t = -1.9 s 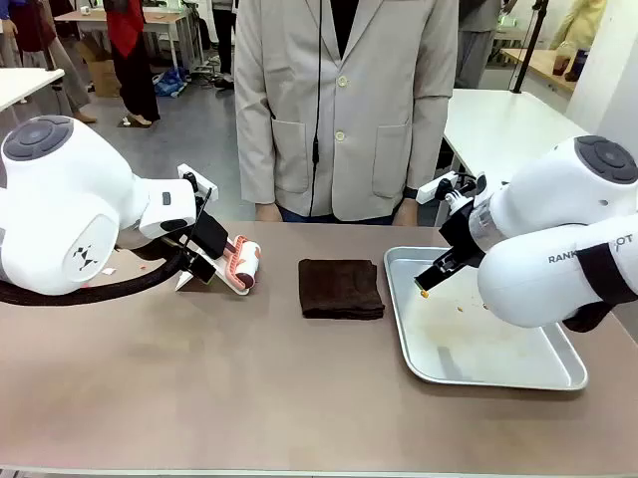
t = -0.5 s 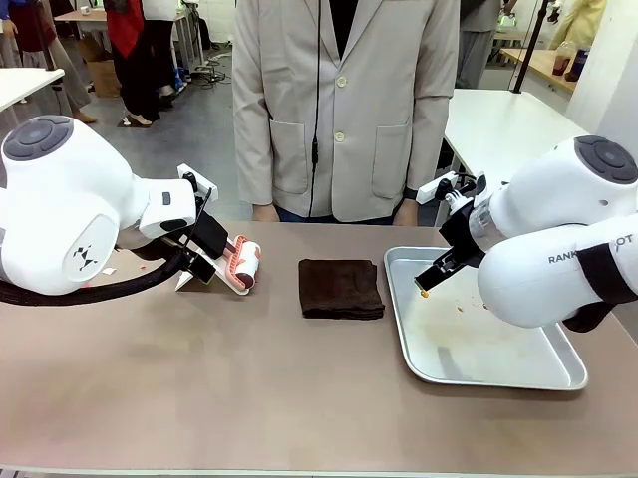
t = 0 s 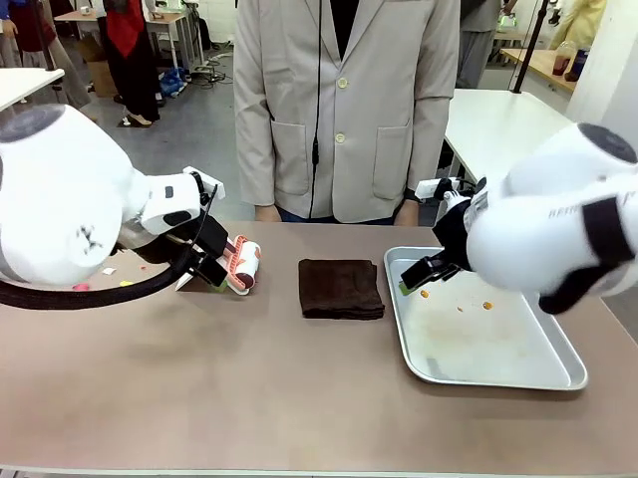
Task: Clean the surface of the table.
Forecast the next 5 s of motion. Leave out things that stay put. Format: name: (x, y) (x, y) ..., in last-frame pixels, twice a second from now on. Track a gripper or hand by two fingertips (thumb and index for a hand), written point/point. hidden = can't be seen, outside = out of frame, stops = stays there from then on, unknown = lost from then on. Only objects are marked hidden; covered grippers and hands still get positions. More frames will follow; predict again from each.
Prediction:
robot's left gripper: (220, 290)/(185, 272) (178, 236)/(147, 251) (46, 156)/(50, 202) outside outside outside (21, 143)/(19, 197) (123, 147)/(93, 184) (176, 187)/(137, 206) (197, 203)/(158, 215) (197, 204)/(158, 215)
robot's right gripper: (437, 280)/(400, 289) (444, 249)/(428, 221) (559, 217)/(557, 169) outside outside outside (619, 213)/(610, 165) (474, 216)/(441, 187) (415, 256)/(376, 244) (388, 277)/(350, 267) (388, 278)/(350, 268)

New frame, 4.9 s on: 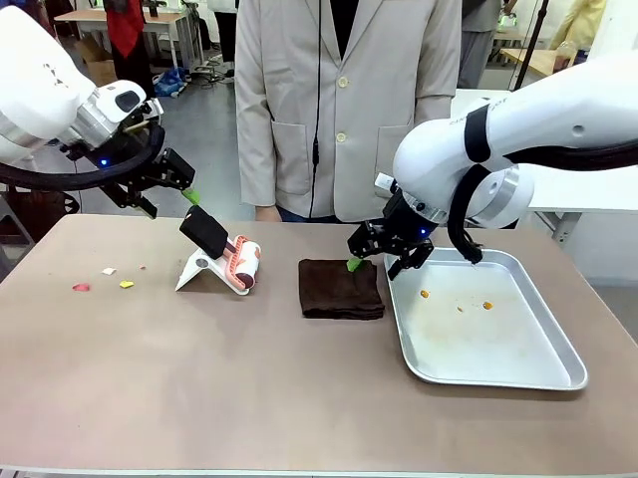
pink lint roller with black handle: (225, 249) (225, 249) (225, 249) (225, 249) (225, 249) (225, 249) (225, 249) (225, 248) (231, 227) (207, 191) (127, 163)
dark brown cloth: (340, 289) (340, 289) (340, 289) (340, 289) (340, 289) (340, 289) (341, 288) (340, 287) (334, 267) (336, 228) (382, 214)
robot's left gripper: (197, 204)/(158, 215) (203, 207)/(166, 224) (210, 204)/(176, 227) (212, 209)/(179, 231) (213, 209)/(180, 231) (206, 221)/(196, 228) (207, 224)/(200, 230) (208, 224)/(200, 229) (210, 208)/(202, 214) (200, 178)/(196, 186) (88, 144)/(90, 157)
robot's right gripper: (388, 278)/(350, 268) (387, 278)/(348, 270) (376, 279)/(335, 271) (379, 285)/(337, 280) (374, 288)/(334, 283) (355, 288)/(350, 288) (353, 284)/(348, 284) (353, 284)/(348, 283) (343, 263)/(339, 261) (327, 192)/(325, 188) (386, 196)/(388, 191)

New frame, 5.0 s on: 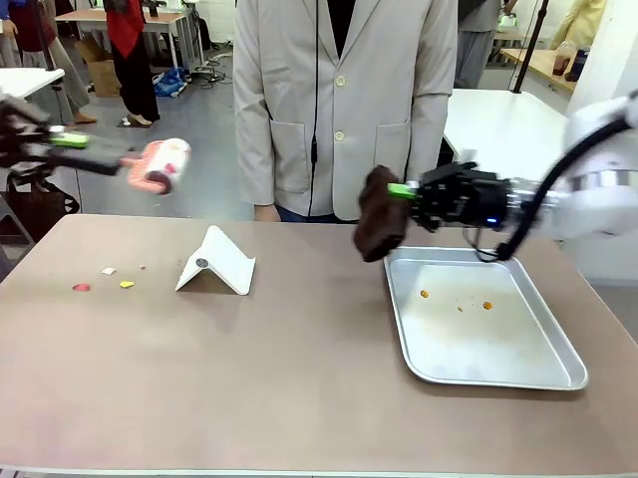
pink lint roller with black handle: (127, 163) (66, 193) (51, 206) (59, 207) stops
dark brown cloth: (382, 214) (484, 240) (534, 259) (542, 266) (540, 265) (540, 265) (540, 265) (540, 265) (545, 283) (550, 301) (525, 307)
hand on the right: outside (391, 227)/(398, 240) (390, 227)/(397, 240) (390, 227)/(397, 240) (391, 225)/(398, 237) (384, 202)/(384, 212) (414, 195)/(444, 223) (413, 196)/(444, 225) (413, 197)/(443, 226) (415, 198)/(443, 226) (408, 193)/(432, 221)
robot's left gripper: (88, 144)/(90, 157) outside (5, 197)/(11, 209) stops
robot's right gripper: (386, 196)/(388, 191) (498, 219)/(500, 214) (551, 244)/(553, 238) (549, 247)/(550, 242) (550, 247)/(551, 241) (550, 247)/(551, 241) (550, 247)/(551, 241) (549, 247)/(550, 242) (543, 261)/(539, 258) (549, 284)/(544, 284) (520, 297)/(515, 296)

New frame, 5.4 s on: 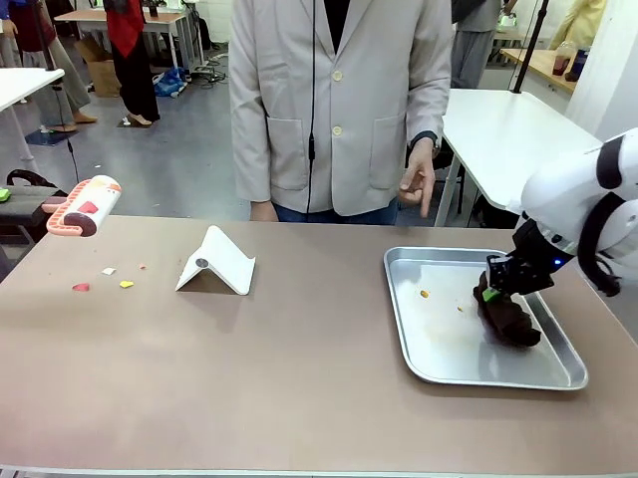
dark brown cloth: (505, 312) (477, 305) (443, 300) (429, 300) (439, 302) (461, 303) (491, 301) (486, 293) (460, 281) (471, 250) (527, 224)
hand on the left: (276, 227)/(268, 240) (264, 234)/(256, 247) (261, 240)/(253, 252) outside outside (281, 235)/(273, 247) (299, 232)/(291, 245) (297, 232)/(289, 245) (288, 235)/(280, 247) (281, 236)/(273, 248) (278, 237)/(270, 249)
hand on the right: (402, 188)/(424, 216) (396, 222)/(407, 226) (391, 224)/(399, 232) (389, 227)/(397, 237) (387, 228)/(395, 239) (396, 229)/(403, 241) (411, 231)/(417, 243) (411, 233)/(417, 245) (404, 233)/(410, 245) (399, 234)/(405, 246) (397, 234)/(403, 246)
robot's right gripper: (491, 300)/(486, 299) (458, 298)/(454, 296) (422, 292)/(418, 291) (407, 300)/(404, 300) (419, 305)/(415, 306) (451, 307)/(448, 308) (484, 303)/(481, 304) (490, 294)/(486, 293) (472, 292)/(469, 289) (469, 232)/(469, 227) (551, 194)/(553, 188)

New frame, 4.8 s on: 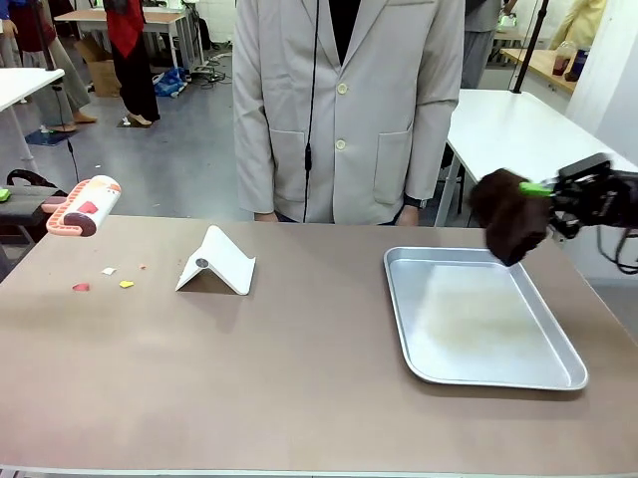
pink lint roller with black handle: (59, 206) (59, 206) (59, 206) (59, 206) (59, 206) (59, 206) (58, 223) (41, 245) (14, 263) (24, 271) (49, 266)
dark brown cloth: (510, 215) (552, 236) (576, 249) stops
red paper scrap: (81, 287) (81, 287) (81, 287) (81, 287) (81, 287) (81, 287) (81, 287) (81, 287) (81, 287) (81, 287) (95, 281)
robot's left gripper: (5, 197)/(12, 209) (5, 197)/(12, 208) (5, 197)/(12, 208) (5, 197)/(12, 208) (5, 197)/(12, 208) (5, 197)/(12, 208) (11, 208)/(15, 219) outside outside outside (10, 254)/(5, 262)
robot's right gripper: (518, 197)/(521, 191) (577, 222)/(579, 215) (579, 230)/(581, 224) stops

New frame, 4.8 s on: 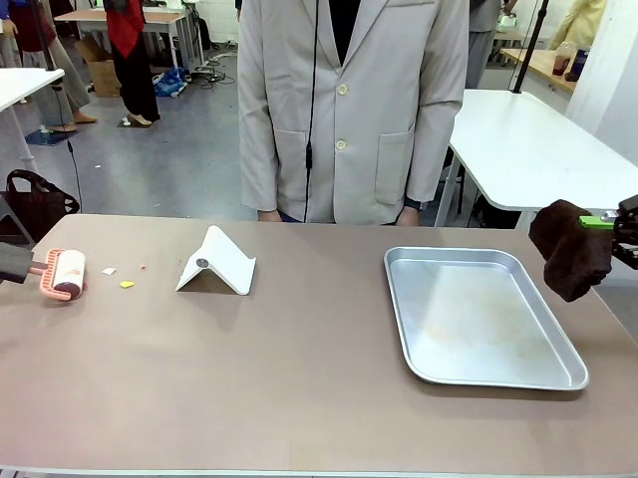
pink lint roller with black handle: (34, 269) (71, 263) (106, 257) (118, 241) (83, 203) (27, 202) (5, 225) (4, 232) (4, 232) (4, 232) (88, 191)
dark brown cloth: (572, 249) (572, 249) (572, 249) (572, 249) (572, 249) (572, 249) (572, 249) (572, 249) (572, 249) (572, 249) (484, 219)
red paper scrap: (81, 287) (116, 271) (137, 262) hidden hidden hidden hidden hidden hidden hidden hidden
yellow paper scrap: (127, 284) hidden hidden (147, 252) (138, 235) hidden hidden hidden hidden hidden hidden
robot's left gripper: outside (35, 252)/(30, 259) (80, 246)/(75, 254) (97, 239)/(93, 246) (46, 186)/(45, 196) outside outside outside outside outside (40, 170)/(43, 183)
robot's right gripper: (579, 231)/(581, 224) (579, 231)/(581, 225) (579, 231)/(581, 225) (579, 231)/(581, 225) (579, 231)/(581, 225) (579, 231)/(581, 225) (579, 231)/(581, 225) (579, 231)/(581, 225) (579, 231)/(581, 225) (578, 230)/(580, 224) (489, 200)/(490, 194)

